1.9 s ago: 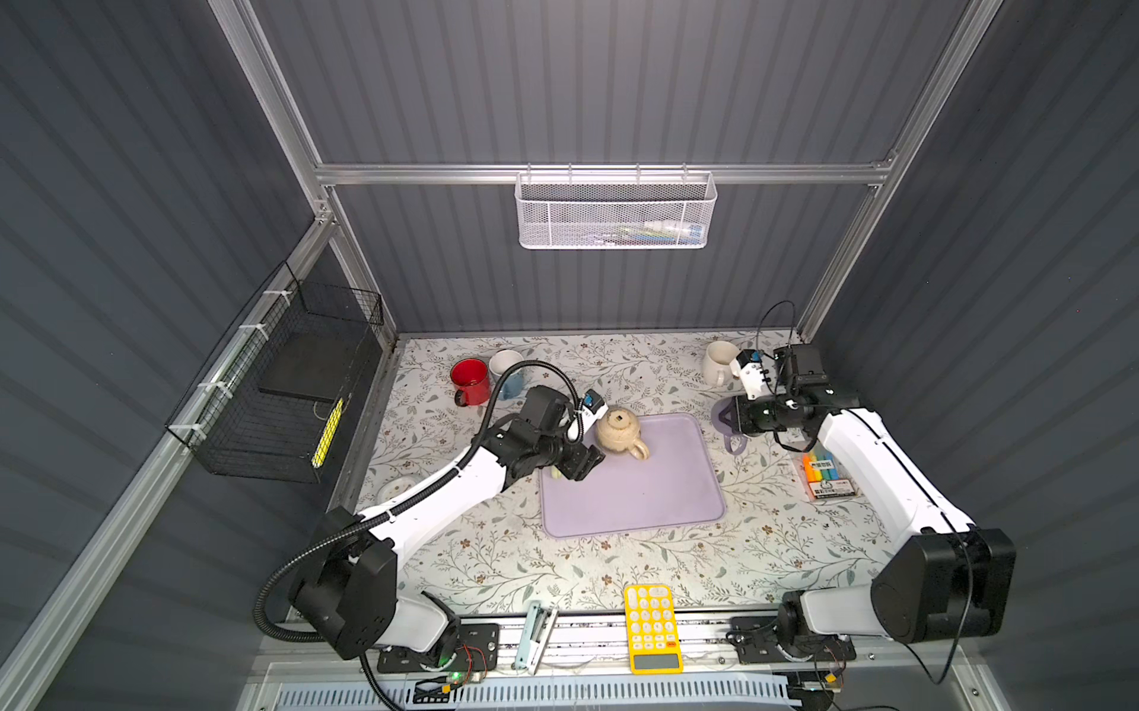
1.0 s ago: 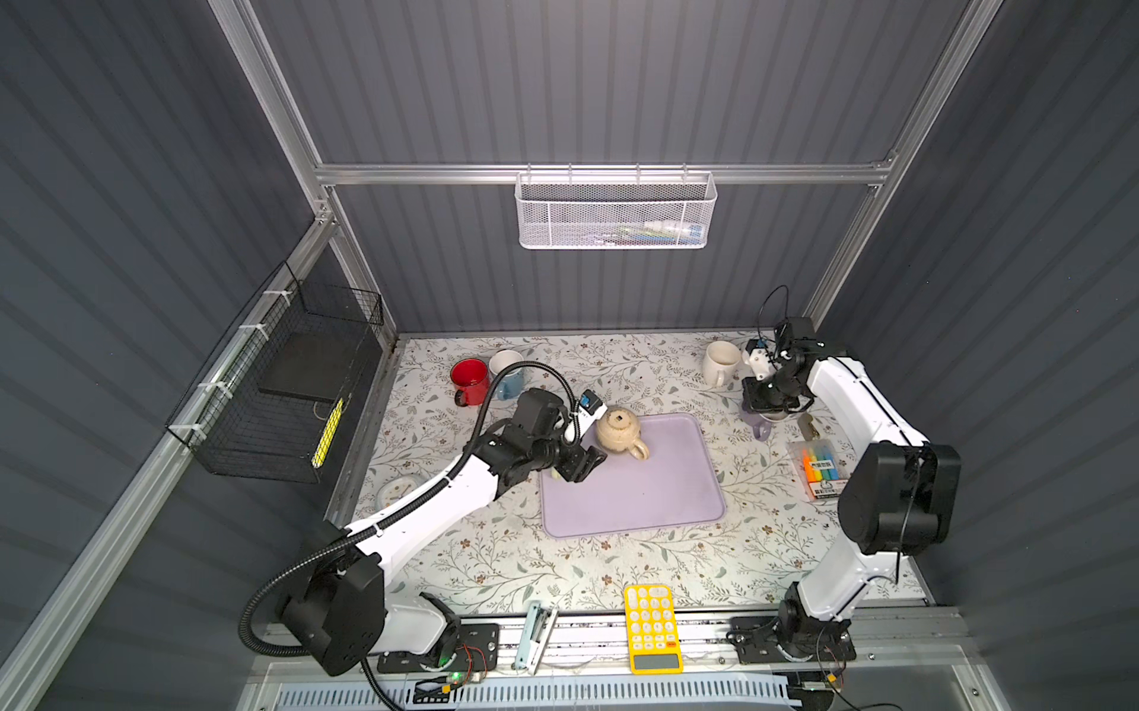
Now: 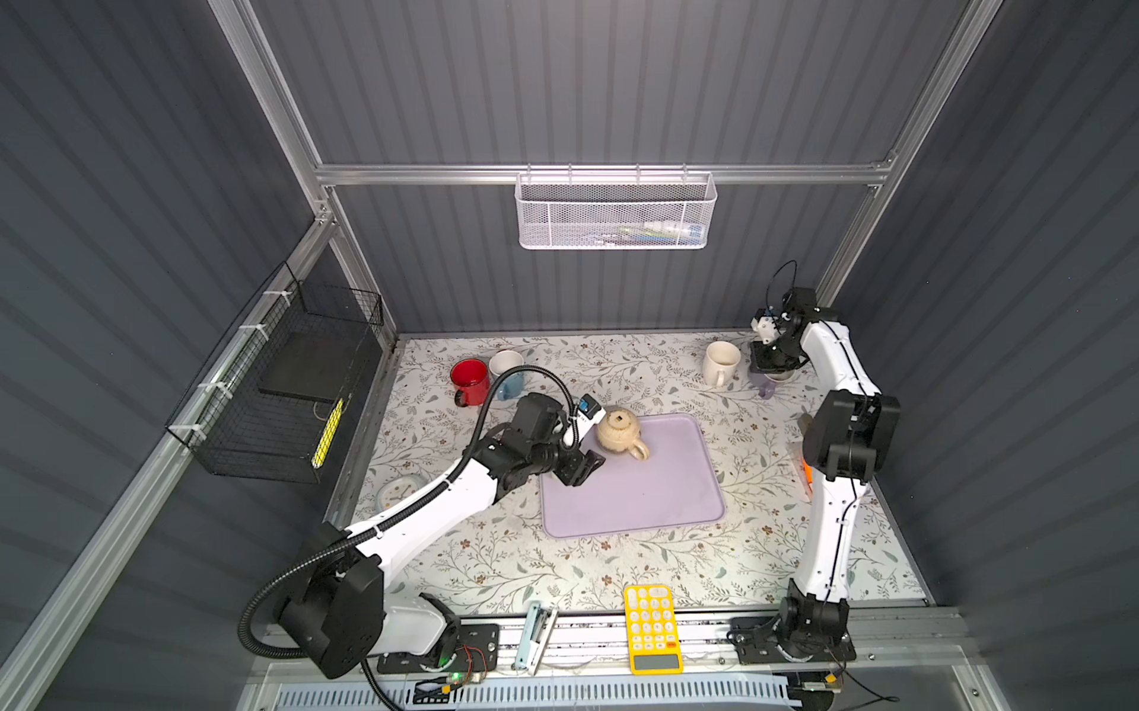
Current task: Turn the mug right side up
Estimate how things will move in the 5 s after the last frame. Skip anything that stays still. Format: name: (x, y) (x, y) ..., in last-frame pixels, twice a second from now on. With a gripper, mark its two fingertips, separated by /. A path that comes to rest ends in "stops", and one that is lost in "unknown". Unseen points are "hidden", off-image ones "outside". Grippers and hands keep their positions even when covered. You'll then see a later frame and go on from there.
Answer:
robot's left gripper: (582, 440)/(603, 461) (582, 440)/(603, 460) (582, 440)/(603, 460) (582, 440)/(602, 460) (582, 440)/(602, 460) (582, 437)/(603, 457) (584, 422)/(609, 439) (573, 420)/(600, 434) (547, 414)/(575, 424) (535, 415)/(564, 423) (534, 414)/(562, 422)
robot's right gripper: (754, 367)/(756, 367) (746, 370)/(749, 370) (746, 368)/(748, 368) (743, 360)/(749, 360) (743, 357)/(748, 357) (750, 350)/(756, 351) (742, 367)/(753, 368) (683, 414)/(697, 410) (645, 447)/(662, 436) (630, 454)/(646, 443) (627, 454)/(639, 445)

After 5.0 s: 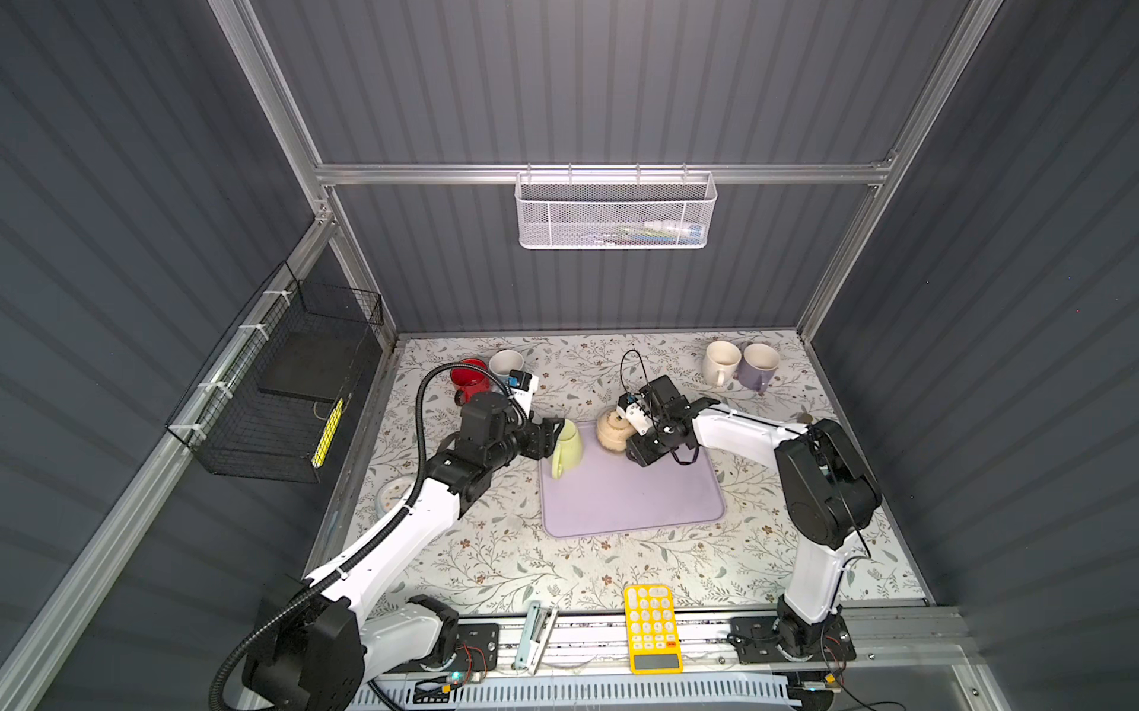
round beige mug: (619, 432) (619, 432) (621, 432) (624, 432) (636, 419) (650, 404) (648, 391) (639, 382) (628, 375) (621, 371) (617, 370)
robot's left gripper: (534, 414)/(562, 422) (539, 420)/(567, 428) (546, 430)/(572, 437) (542, 415)/(568, 420) (543, 412)/(569, 416) (554, 413)/(578, 418) (570, 409)/(591, 414) (586, 402)/(602, 406) (600, 388)/(613, 393) (611, 382)/(620, 387) (614, 377)/(617, 379)
robot's right gripper: (627, 454)/(639, 446) (630, 453)/(635, 449) (631, 453)/(636, 450) (636, 454)/(642, 451) (644, 445)/(649, 442) (653, 430)/(658, 429) (649, 419)/(653, 418) (640, 410)/(643, 409) (629, 407)/(631, 405) (622, 405)/(623, 404) (618, 403)/(619, 402)

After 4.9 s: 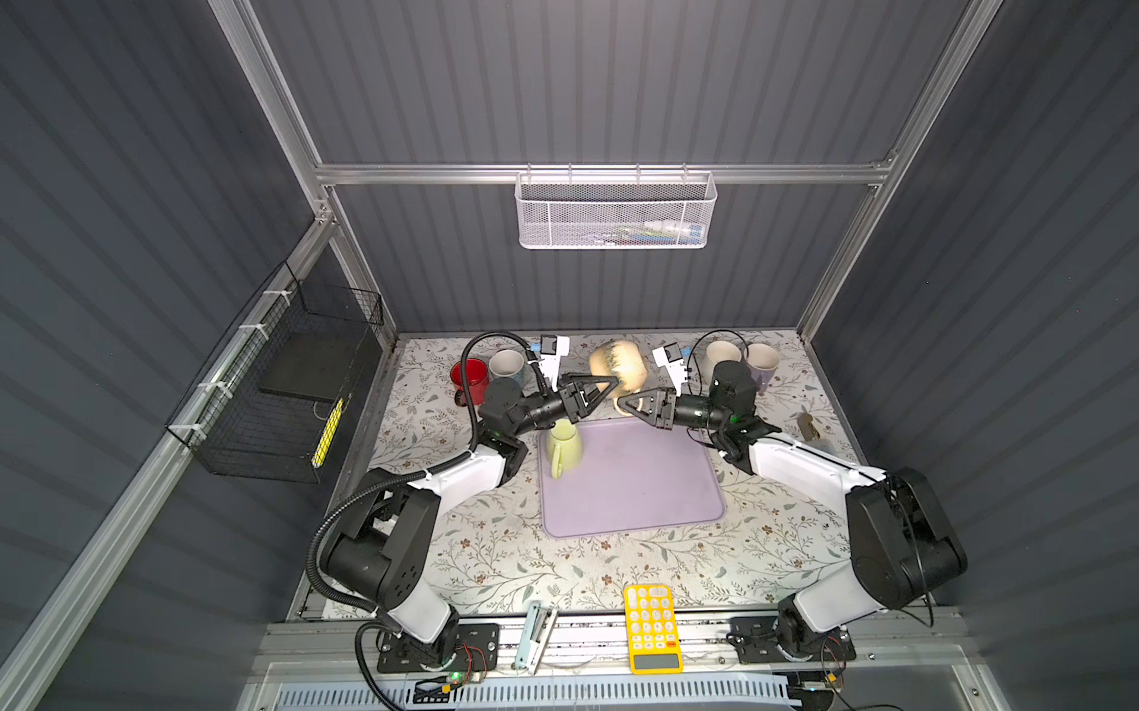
round beige mug: (618, 370) (616, 370) (614, 371) (607, 376) (597, 386) (579, 395) (563, 392) (540, 384) (501, 384) (463, 386) (438, 390)
robot's left gripper: (614, 378)/(618, 381) (615, 376)/(617, 378) (614, 376)/(616, 377) (614, 377)/(614, 378) (606, 384)/(606, 384) (590, 397)/(591, 397) (578, 396)/(580, 396) (556, 385)/(558, 386) (519, 384)/(522, 384) (480, 378)/(483, 378) (455, 392)/(458, 392)
robot's right gripper: (618, 403)/(620, 402) (617, 404)/(617, 403) (615, 405)/(615, 404) (614, 406)/(615, 403) (617, 407)/(619, 405) (620, 407)/(622, 405) (621, 414)/(624, 411) (622, 418)/(626, 415) (623, 422)/(628, 419) stops

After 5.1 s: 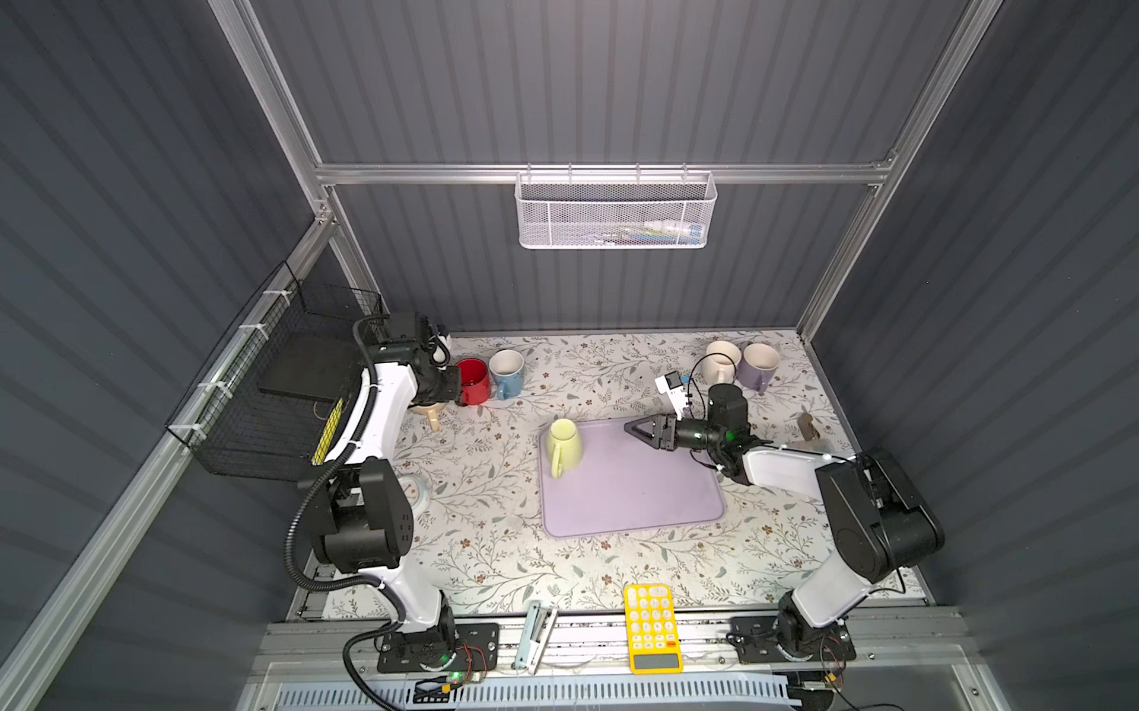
robot's left gripper: (449, 392)/(452, 392) (454, 402)/(457, 402) (459, 406)/(462, 405) (460, 407)/(463, 407) (454, 398)/(462, 396) (452, 398)/(464, 395) (445, 383)/(461, 381) (491, 405)/(511, 409) (527, 445)/(549, 453) (543, 460)/(566, 469) (544, 465)/(566, 472)
robot's right gripper: (626, 427)/(630, 425) (628, 426)/(632, 424) (629, 427)/(633, 425) (629, 429)/(633, 427) (629, 430)/(633, 428) (629, 430)/(633, 428) (630, 432)/(635, 430) (636, 426)/(643, 424) (650, 419)/(662, 416) stops

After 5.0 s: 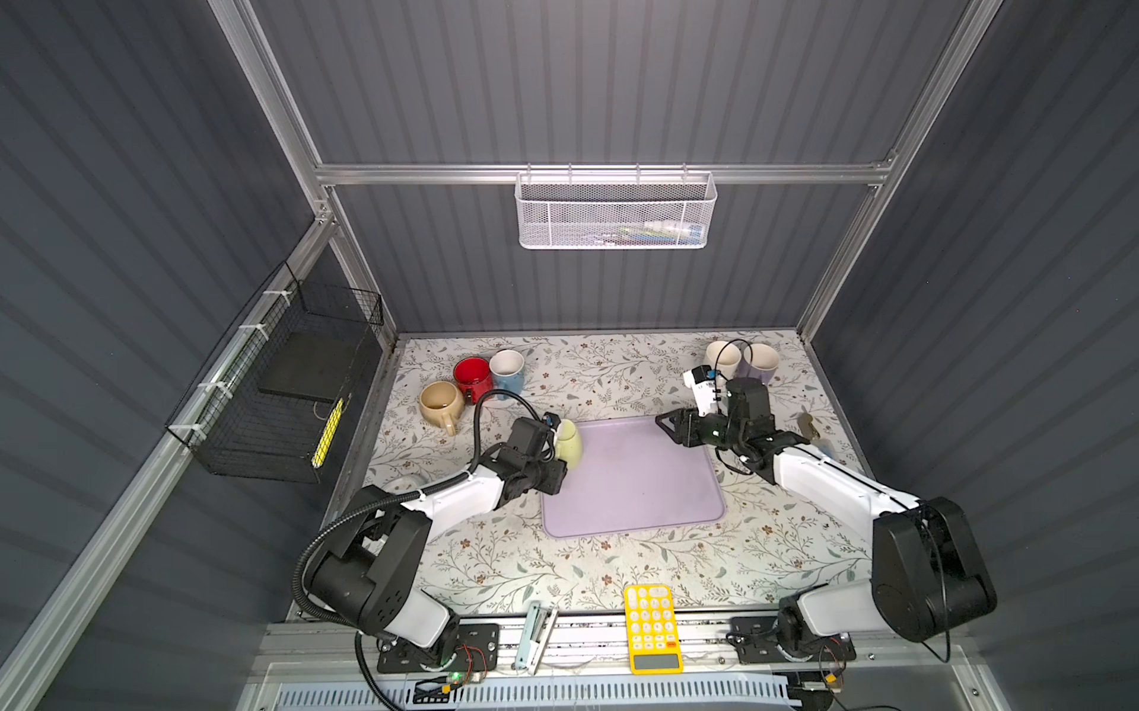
light green mug: (564, 446) (566, 444) (566, 444) (568, 444) (568, 444) (570, 444) (576, 441) (585, 427) (602, 410) (612, 400) (619, 392)
robot's left gripper: (544, 465)/(566, 472) (548, 468)/(568, 475) (552, 470)/(565, 475) (556, 470)/(562, 473) (556, 470)/(561, 472) (558, 471)/(563, 473) (566, 465)/(570, 467) (574, 456)/(578, 457) (597, 440)/(602, 441) (610, 429)/(614, 430) (620, 422)/(623, 422)
robot's right gripper: (657, 418)/(669, 416) (657, 418)/(669, 415) (657, 417)/(669, 415) (657, 416)/(669, 414) (658, 416)/(670, 415) (662, 418)/(673, 416) (671, 415)/(682, 416) (672, 417)/(681, 418) (666, 423)/(674, 423) (656, 423)/(660, 420) (647, 417)/(647, 412)

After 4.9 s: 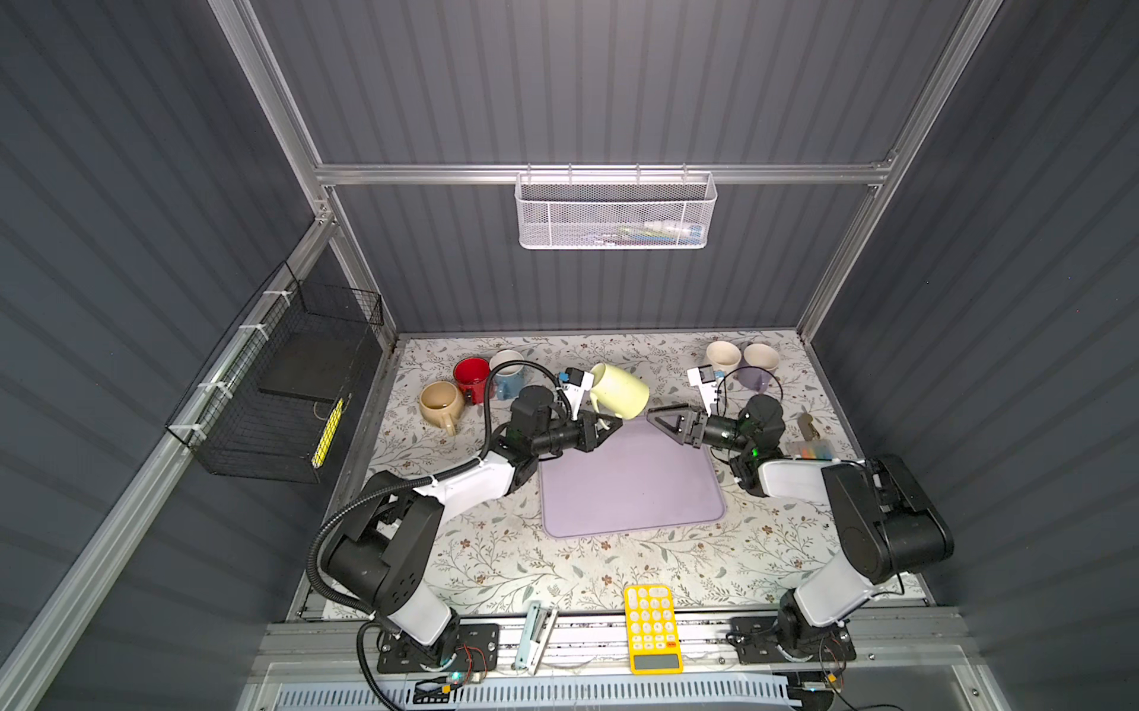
light green mug: (618, 393) (625, 389) (628, 389) (630, 387) (628, 391) (635, 402) (647, 407) (669, 400) (684, 384) (693, 373) (690, 369)
robot's left gripper: (619, 422)/(622, 422) (626, 420)/(629, 421) (631, 420)/(634, 421) (634, 418)/(636, 419) (629, 419)/(636, 420) (607, 409)/(619, 411) (580, 397)/(595, 402) (574, 403)/(591, 408) (569, 403)/(586, 409) (563, 408)/(581, 415) (562, 414)/(579, 420)
robot's right gripper: (648, 419)/(648, 414) (638, 410)/(637, 404) (631, 407)/(629, 402) (632, 403)/(631, 400) (630, 401)/(630, 400) (636, 399)/(636, 399) (644, 399)/(645, 399) (664, 399)/(666, 399) (680, 377)/(683, 377) (685, 371)/(687, 371) (679, 365)/(682, 365)

